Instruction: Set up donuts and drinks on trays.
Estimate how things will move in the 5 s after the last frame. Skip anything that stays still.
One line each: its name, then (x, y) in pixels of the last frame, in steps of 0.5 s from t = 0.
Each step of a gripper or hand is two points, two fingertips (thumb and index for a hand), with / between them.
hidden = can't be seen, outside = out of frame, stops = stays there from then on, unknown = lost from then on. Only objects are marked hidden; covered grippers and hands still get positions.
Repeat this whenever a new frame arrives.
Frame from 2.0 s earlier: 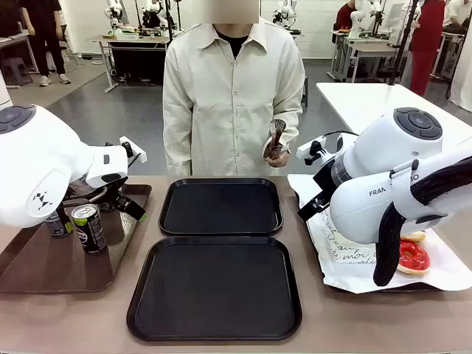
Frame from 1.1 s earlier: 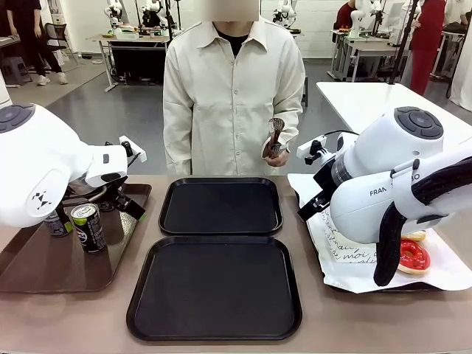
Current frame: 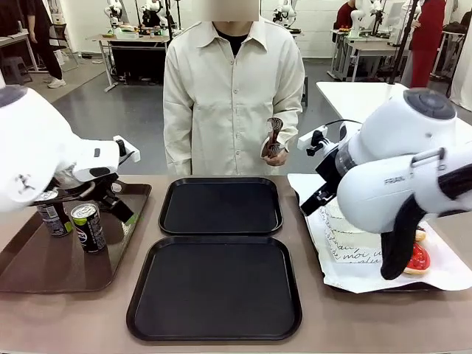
yellow glazed donut: hidden (387, 207) (387, 207) (387, 207) (387, 207) (387, 207) (387, 207) (387, 207) (386, 207) (383, 202) (372, 170)
metal tongs: (274, 137) (273, 137) (272, 138) (273, 139) (270, 140) (270, 140) (289, 142) (355, 152) (388, 163) (406, 168) (379, 156)
hand on the right: (277, 151)/(264, 158) (277, 151)/(263, 158) (277, 151)/(263, 158) (277, 152)/(263, 159) (275, 152)/(262, 159) (275, 152)/(263, 159) (296, 143)/(299, 159) (360, 144)/(367, 156) (388, 153)/(399, 164) (405, 155)/(417, 164) (377, 150)/(387, 159)
robot's left gripper: (130, 223)/(107, 206) (83, 231)/(65, 209) (83, 232)/(65, 210) (71, 217)/(56, 218) (25, 169)/(20, 196) outside outside outside outside outside (40, 187)/(17, 208)
robot's right gripper: (331, 195)/(306, 213) (380, 207)/(356, 232) (382, 208)/(358, 234) (395, 216)/(382, 215) (471, 186)/outside outside outside outside stops

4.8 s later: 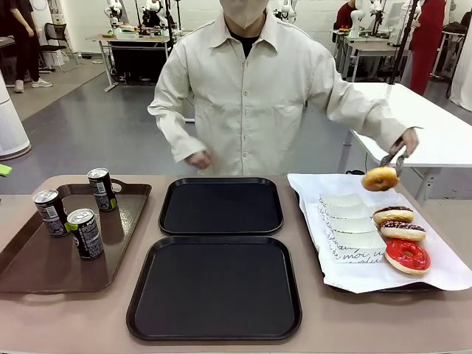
black soda can: (86, 234) (86, 234) (86, 234) (86, 234) (86, 234) (86, 234) (86, 234) (85, 234) (82, 232) (74, 202) (71, 185)
yellow glazed donut: (381, 179) (360, 156) (310, 154) (260, 152) (230, 156) (236, 185) (256, 256) (261, 298) stops
white paper box with script: (343, 206) (343, 206) (297, 192) (250, 179) (225, 172) (235, 195) (256, 267) (261, 304) stops
metal tongs: (395, 156) (357, 156) (321, 153) (285, 150) (263, 148) (269, 146) (284, 143) (280, 144) (261, 148) (248, 148) (264, 146)
hand on the left: (212, 157)/(209, 164) (302, 170)/(308, 168) (266, 165)/(269, 166) (230, 160)/(230, 165) (209, 157)/(209, 165) (217, 178)/(217, 189) (234, 246)/(233, 261) (228, 239)/(228, 251) outside outside outside
hand on the right: (395, 148)/(406, 156) (350, 155)/(357, 163) (321, 151)/(325, 160) (292, 146)/(293, 156) (273, 144)/(273, 154) (277, 146)/(275, 156) (286, 147)/(281, 156) (283, 147)/(277, 157) (266, 153)/(262, 164) (255, 153)/(251, 165) (270, 150)/(270, 163)
robot's left gripper: (12, 176)/(1, 204) (72, 214)/(37, 221) (105, 215)/(69, 218) (105, 218)/(69, 221) (93, 208)/(54, 204) (99, 216)/(60, 215) (104, 222)/(66, 222) (98, 229)/(71, 229) (89, 230)/(78, 230) (90, 199)/(65, 200) (81, 171)/(55, 174)

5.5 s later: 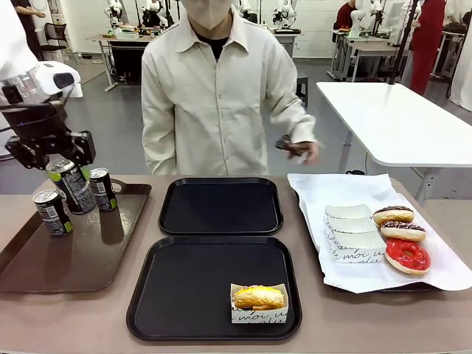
black soda can: (72, 187) (123, 231) (163, 256) (177, 263) stops
chocolate glazed donut: (393, 217) (393, 217) (391, 215) (387, 198) (379, 167) (346, 143) (289, 144) (232, 146) (240, 169) (249, 192) (255, 204)
white paper box with script: (349, 218) (349, 218) (349, 218) (349, 218) (349, 218) (337, 213) (279, 196) (221, 179) (234, 190) (248, 201) (254, 212)
metal tongs: (293, 147) (389, 164) (421, 183) (411, 178) (389, 158) (351, 147) (309, 147) (267, 147) (283, 141) (299, 134) (293, 134)
hand on the left: outside outside outside outside (294, 184)/(300, 191) (316, 202)/(319, 206) (260, 184)/(263, 193) (204, 165)/(207, 179) (218, 178)/(222, 190) (232, 190)/(236, 200) (219, 171)/(219, 180)
hand on the right: (297, 148)/(305, 161) (391, 155)/(404, 168) (423, 173)/(435, 185) (412, 169)/(422, 181) (389, 153)/(398, 163) (351, 151)/(348, 159) (315, 147)/(312, 157) (280, 144)/(275, 155) (291, 143)/(285, 154) (302, 143)/(295, 153) (297, 143)/(289, 153)
robot's left gripper: (88, 180)/(62, 181) (145, 235)/(119, 231) (183, 253)/(160, 247) (193, 262)/(170, 255) (198, 262)/(167, 252) (188, 249)/(152, 238) (173, 234)/(133, 225) (173, 235)/(134, 225) (145, 196)/(106, 193) (78, 164)/(38, 164) (67, 167)/(26, 167)

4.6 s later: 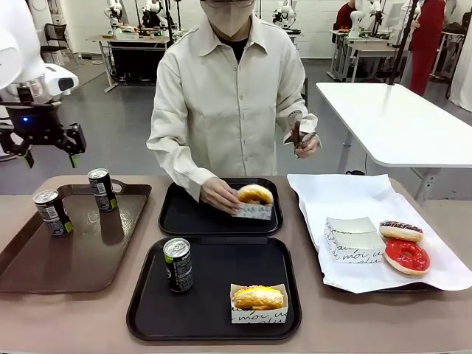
black soda can: (53, 213) (53, 213) (53, 213) (53, 213) (53, 213) (53, 213) (53, 213) (55, 214) (54, 210) (29, 174) (23, 162)
chocolate glazed donut: (254, 198) (255, 206) stops
chocolate donut with sprinkles: (401, 232) (401, 232) (401, 232) (401, 232) (401, 232) (401, 232) (401, 232) (398, 229) (391, 192) (361, 157) (342, 136)
white paper box with script: (353, 232) (353, 232) (353, 232) (353, 232) (353, 232) (353, 232) (353, 232) (353, 232) (353, 232) (351, 229) (328, 204)
metal tongs: (300, 133) (291, 135) (279, 135) (275, 135) (303, 144) (379, 166) (428, 190) (431, 198) (399, 173) (352, 155) (335, 143)
hand on the left: (238, 194)/(242, 204) (214, 165)/(213, 174) outside outside outside outside outside outside (232, 140)/(236, 151) (318, 194)/(326, 202) (312, 193)/(313, 204)
hand on the right: (304, 142)/(296, 152) (295, 143)/(288, 154) (283, 145)/(277, 155) (281, 145)/(275, 155) (308, 148)/(308, 158) (380, 155)/(395, 165) (426, 174)/(446, 190) (429, 184)/(445, 200) (395, 171)/(411, 178) (344, 157)/(353, 165) (330, 147)/(334, 155)
robot's left gripper: (73, 165)/(32, 166) (68, 167)/(27, 167) (67, 174)/(27, 176) (60, 183)/(24, 185) (59, 194)/(24, 197) (63, 206)/(28, 209) (69, 210)/(35, 214) (61, 213)/(51, 214) (60, 210)/(50, 211) (42, 168)/(12, 172) (37, 158)/(7, 164)

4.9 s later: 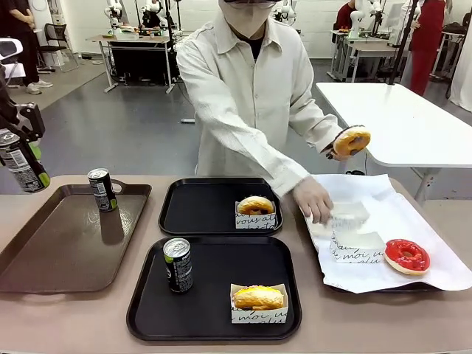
black soda can: (22, 161) (24, 163) (72, 170) (147, 191) (113, 197) (79, 202) (45, 208) (45, 208) (56, 202) (87, 190) (112, 191)
chocolate donut with sprinkles: (351, 141) (305, 115) (231, 136) (227, 153) (236, 186) (245, 220) (254, 253) stops
white paper box with script: (346, 217) (259, 153) (223, 161) (227, 165) (236, 197) (244, 228) (252, 260) stops
metal tongs: (341, 146) (312, 130) (267, 137) (262, 138) (270, 136) (279, 135) (287, 133) (279, 131) (276, 131) (289, 135) (313, 138)
hand on the left: (330, 205)/(330, 215) (243, 144)/(242, 156) (208, 150)/(211, 161) (212, 153)/(212, 162) (200, 154)/(199, 162) (188, 155)/(186, 162) (176, 156)/(173, 162) outside outside outside (260, 174)/(265, 182)
hand on the right: (333, 150)/(339, 158) (316, 134)/(315, 146) (277, 133)/(274, 145) (273, 135)/(272, 147) (280, 137)/(277, 148) (287, 138)/(282, 149) (294, 140)/(288, 150) (285, 137)/(280, 149) (282, 138)/(277, 149) (294, 141)/(290, 152) (311, 141)/(309, 152)
robot's left gripper: (36, 158)/(6, 163) (40, 159)/(9, 164) (92, 169)/(65, 170) (161, 191)/(139, 190) (117, 208)/(95, 201) (50, 213)/(30, 202) (55, 212)/(35, 201) (55, 212)/(35, 201) (65, 206)/(45, 196) (95, 195)/(74, 187) (139, 189)/(120, 184)

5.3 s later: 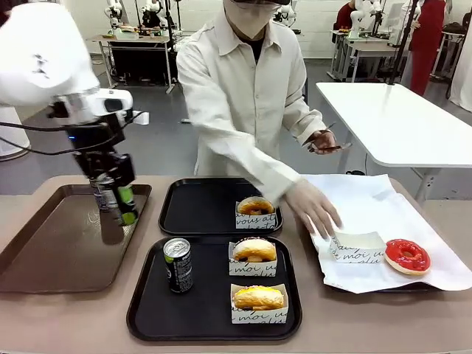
black soda can: (118, 199) (47, 219) (56, 217) (64, 216) (72, 214) (120, 187) (147, 183) (169, 185) (119, 196) (70, 207) (137, 195)
red glazed donut: (407, 256) (407, 256) (401, 249) (394, 243) (388, 236) (280, 138) (250, 130) (240, 146) (245, 166) (251, 186) (251, 186)
white paper box with script: (358, 247) (353, 232) (309, 204) (265, 175) (221, 146) (232, 146) (237, 150) (242, 155) (247, 173) (252, 192) (252, 192)
metal tongs: (327, 140) (335, 148) (354, 168) (373, 188) (392, 208) (304, 126) (286, 106) (284, 101) (294, 99) (304, 97) (291, 104)
hand on the left: (332, 221)/(341, 226) (340, 220)/(343, 224) (295, 191)/(298, 198) (250, 163)/(252, 172) (204, 135)/(207, 146) (215, 134)/(220, 145) (221, 139)/(226, 148) (224, 145)/(231, 153) (215, 148)/(216, 155) (205, 150)/(202, 156) outside
hand on the right: (315, 138)/(316, 150) (322, 142)/(325, 153) (341, 160)/(347, 168) (359, 177)/(369, 183) (378, 195)/(392, 198) (314, 122)/(315, 133) (298, 108)/(296, 120) (294, 108)/(291, 119) (299, 109)/(292, 120) (303, 111)/(294, 120) (291, 118)/(282, 127)
robot's left gripper: (127, 199)/(110, 195) (54, 218)/(41, 212) (55, 219)/(41, 213) (55, 219)/(41, 214) (77, 215)/(64, 208) (128, 187)/(112, 181) (170, 182)/(153, 175) (178, 189)/(162, 182) (75, 207)/(61, 196) (77, 212)/(63, 200) (164, 194)/(149, 186)

